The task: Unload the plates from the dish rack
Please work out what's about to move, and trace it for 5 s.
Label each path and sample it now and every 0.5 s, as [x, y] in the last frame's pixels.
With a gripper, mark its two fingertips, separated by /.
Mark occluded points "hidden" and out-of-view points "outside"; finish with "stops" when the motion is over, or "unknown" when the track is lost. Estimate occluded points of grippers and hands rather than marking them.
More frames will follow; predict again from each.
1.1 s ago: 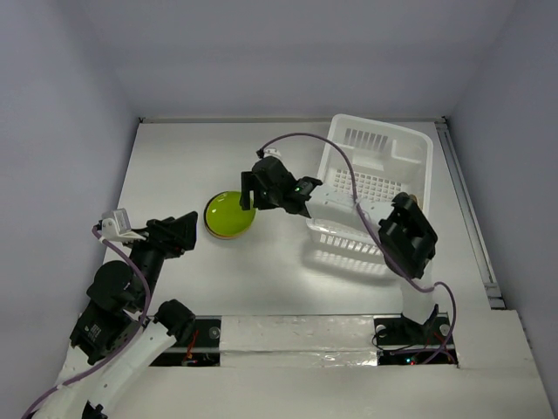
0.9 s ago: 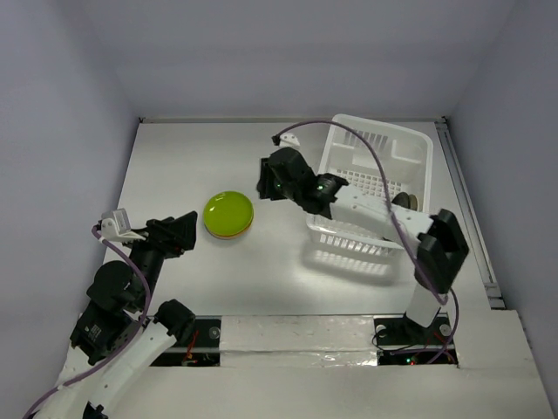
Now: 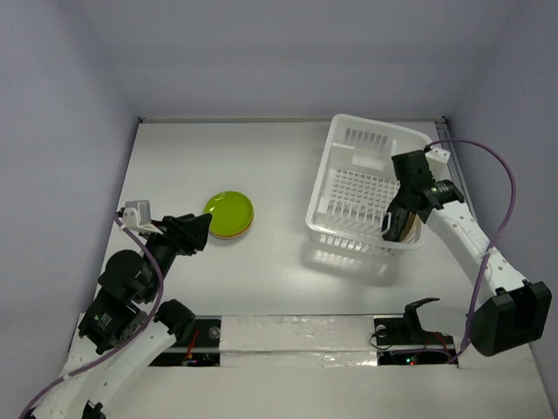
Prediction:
black plate: [397, 216] [394, 216] [386, 208] [374, 197] [337, 164] [262, 186] [229, 206] [228, 211] stops
beige plate with dark patch: [406, 218] [404, 218] [395, 216] [381, 215] stops
white plastic dish rack: [371, 184] [370, 182] [363, 180] [348, 179] stops
robot's right gripper: [408, 199]/[414, 202] [408, 206]/[409, 206] [410, 201]/[410, 201] [390, 182]/[390, 182] [374, 151]/[374, 151] [257, 177]/[257, 177] [246, 196]/[246, 196] [239, 202]/[256, 200] [298, 178]/[298, 178] [392, 191]/[400, 195] [387, 207]/[393, 209]

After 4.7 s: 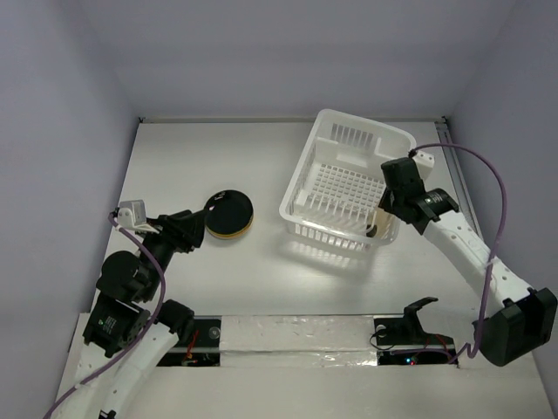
beige plate with dark patch: [381, 215] [381, 215] [394, 200] [380, 166] [266, 190] [225, 203] [224, 208] [229, 211] stops
robot's left gripper: [189, 210]/[205, 209] [190, 210]/[205, 209] [190, 210]/[206, 209] [189, 208]/[203, 207] [186, 206]/[192, 205] [180, 205]/[190, 203] [182, 204]/[191, 202] [182, 204]/[192, 202] [183, 204]/[192, 202] [181, 205]/[197, 201] [175, 202]/[200, 199]
robot's right gripper: [389, 201]/[397, 204] [392, 206]/[392, 207] [408, 189]/[408, 189] [413, 156]/[413, 156] [268, 175]/[268, 175] [232, 191]/[232, 191] [232, 199]/[235, 199] [236, 205]/[250, 203] [246, 200]/[265, 196] [293, 173]/[293, 173] [416, 181]/[428, 184]

